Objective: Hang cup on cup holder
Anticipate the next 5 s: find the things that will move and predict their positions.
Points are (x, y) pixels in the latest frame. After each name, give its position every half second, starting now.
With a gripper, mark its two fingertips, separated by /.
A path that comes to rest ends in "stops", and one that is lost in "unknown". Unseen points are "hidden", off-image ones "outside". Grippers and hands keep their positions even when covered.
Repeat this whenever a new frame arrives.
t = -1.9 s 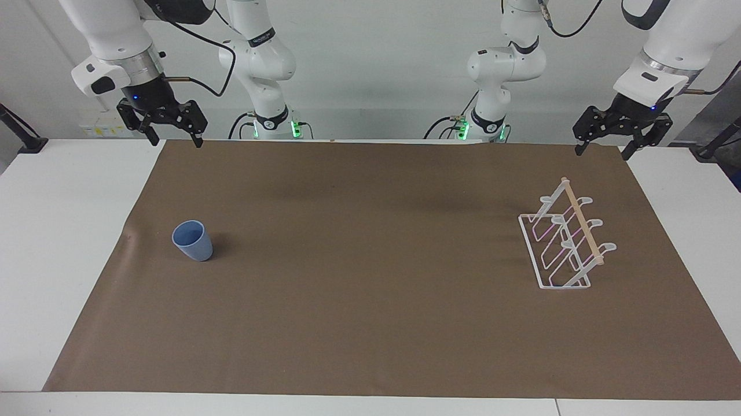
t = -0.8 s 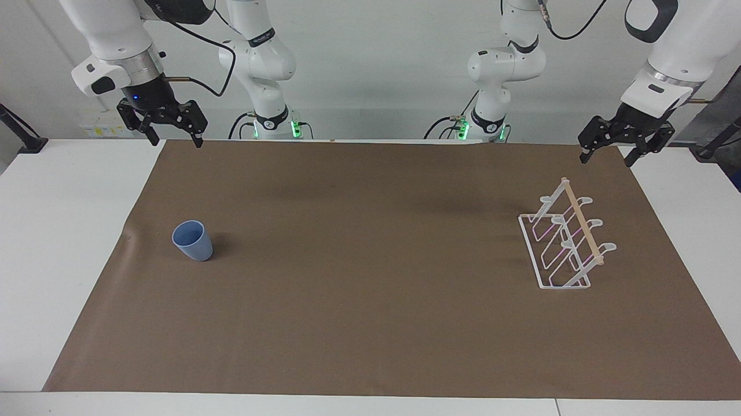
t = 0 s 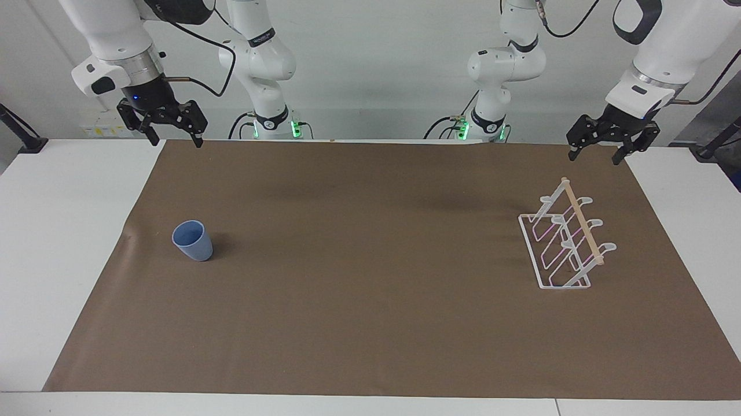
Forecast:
robot's right gripper: (158, 143)/(199, 145) (156, 144)/(197, 146) (163, 173)/(203, 173) (180, 205)/(218, 205) (194, 232)/(230, 230) (197, 240)/(232, 236) (189, 239)/(224, 235) (192, 240)/(223, 236) (197, 242)/(226, 238) (206, 242)/(214, 241) (208, 242)/(210, 242)

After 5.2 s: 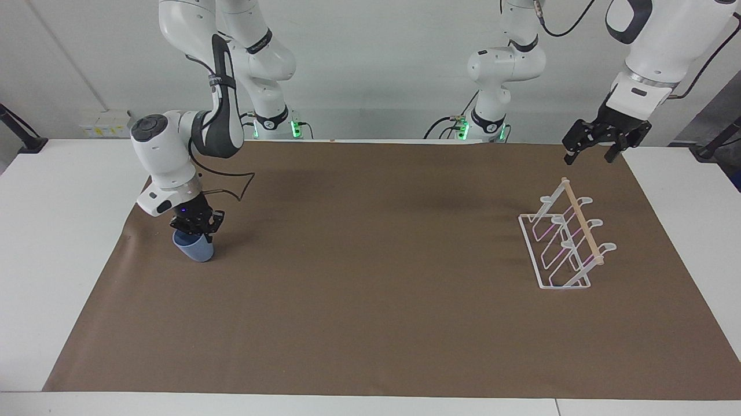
blue cup: (193, 242) (188, 234) (179, 222) (169, 196) (174, 192) (218, 198) (270, 198) (334, 187) (377, 173) (398, 165) (408, 160)
robot's left gripper: (571, 161)/(609, 159) (553, 162)/(587, 157) (542, 169)/(560, 156) (538, 172)/(537, 155) (527, 167)/(524, 148) (519, 165)/(514, 145) (506, 166)/(499, 142) (477, 174)/(469, 150) (459, 182)/(453, 158) (440, 181)/(436, 158) (427, 178)/(424, 155)
robot's right gripper: (208, 242)/(210, 242) (205, 235)/(206, 234) (192, 214)/(194, 214) (183, 188)/(185, 188) (191, 188)/(192, 188) (236, 191)/(238, 190) (298, 192)/(300, 191) (343, 180)/(345, 179) (389, 164)/(391, 163) (410, 154)/(412, 153) (424, 147)/(425, 146)

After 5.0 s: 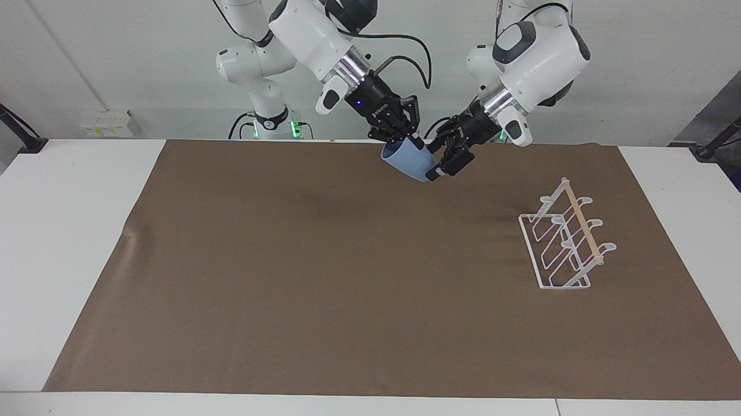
blue cup: (409, 159) (411, 157) (411, 157) (411, 159) (423, 164) (455, 180) (509, 193) (566, 197) (592, 215) (598, 231) (586, 235)
robot's left gripper: (427, 178)/(424, 155) (426, 179)/(423, 156) (421, 178)/(419, 161) (423, 179)/(420, 162) (436, 186)/(433, 169) (464, 201)/(465, 185) (520, 213)/(525, 198) (585, 211)/(596, 192) (608, 226)/(625, 204) (611, 248)/(630, 225) (592, 251)/(610, 230)
robot's right gripper: (424, 147)/(425, 146) (423, 147)/(425, 146) (422, 148)/(424, 147) (415, 152)/(430, 142) (403, 153)/(434, 133) (397, 158)/(429, 136) (338, 187)/(372, 163) (280, 195)/(315, 177) (220, 190)/(259, 181) (195, 179)/(235, 179) (180, 171)/(220, 173)

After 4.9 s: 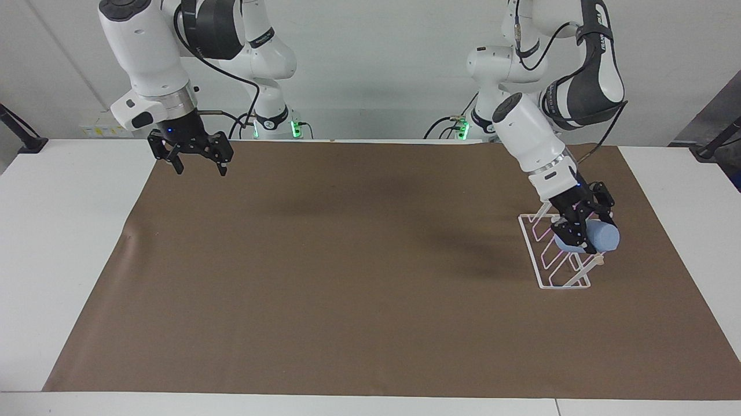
blue cup: (586, 236) (585, 233) (586, 235) (588, 237) (579, 239) (552, 256) stops
robot's left gripper: (595, 251)/(614, 230) (593, 249)/(611, 228) (598, 249)/(616, 229) (598, 251)/(616, 232) (589, 252)/(606, 234) (582, 253)/(605, 230) (576, 257)/(595, 235) (569, 259)/(580, 238) (568, 241)/(576, 220) (559, 212)/(585, 195) (573, 182)/(612, 175)
robot's right gripper: (183, 172)/(223, 174) (177, 168)/(216, 170) (175, 154)/(215, 156) (173, 138)/(214, 140) stops

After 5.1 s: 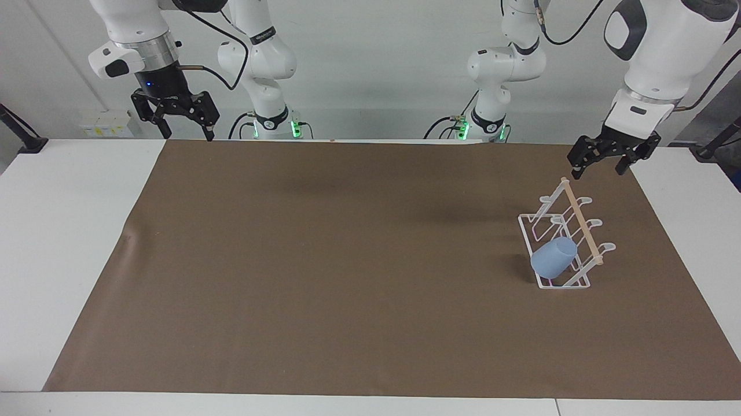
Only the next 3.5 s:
robot's left gripper: (578, 176)/(619, 171) (577, 162)/(619, 161) (578, 162)/(620, 160) (578, 163)/(620, 162) (575, 163)/(617, 166) (576, 163)/(619, 166) (561, 166)/(602, 169) (558, 160)/(600, 164)

